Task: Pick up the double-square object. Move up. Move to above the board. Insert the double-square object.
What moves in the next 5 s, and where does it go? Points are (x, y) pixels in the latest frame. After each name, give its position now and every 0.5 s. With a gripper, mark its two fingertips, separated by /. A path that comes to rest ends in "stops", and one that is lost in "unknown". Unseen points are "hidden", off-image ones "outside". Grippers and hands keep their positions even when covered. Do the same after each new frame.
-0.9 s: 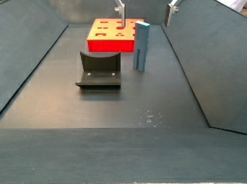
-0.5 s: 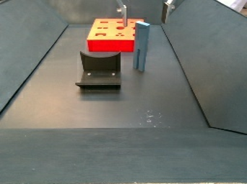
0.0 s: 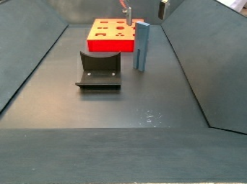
blue double-square peg: (141, 46) (141, 46) (141, 46) (142, 46) (141, 45) (141, 40) (142, 25) (140, 14) (138, 5) hidden hidden
gripper: (131, 24)/(159, 19) (133, 35)/(155, 28) (134, 41)/(153, 33) (139, 39)/(148, 35) (139, 38)/(148, 35) (137, 34)/(146, 31) (139, 13)/(148, 11) outside outside outside outside

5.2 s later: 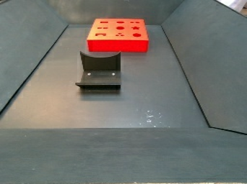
blue double-square peg: hidden (119, 3) (118, 6) (111, 7) (106, 8) (103, 7) (101, 8) (101, 9) (101, 10) (100, 12) (101, 15)
gripper: outside outside outside outside outside outside outside outside outside/(97, 0) (97, 2)/(96, 5) (98, 10)/(97, 13)

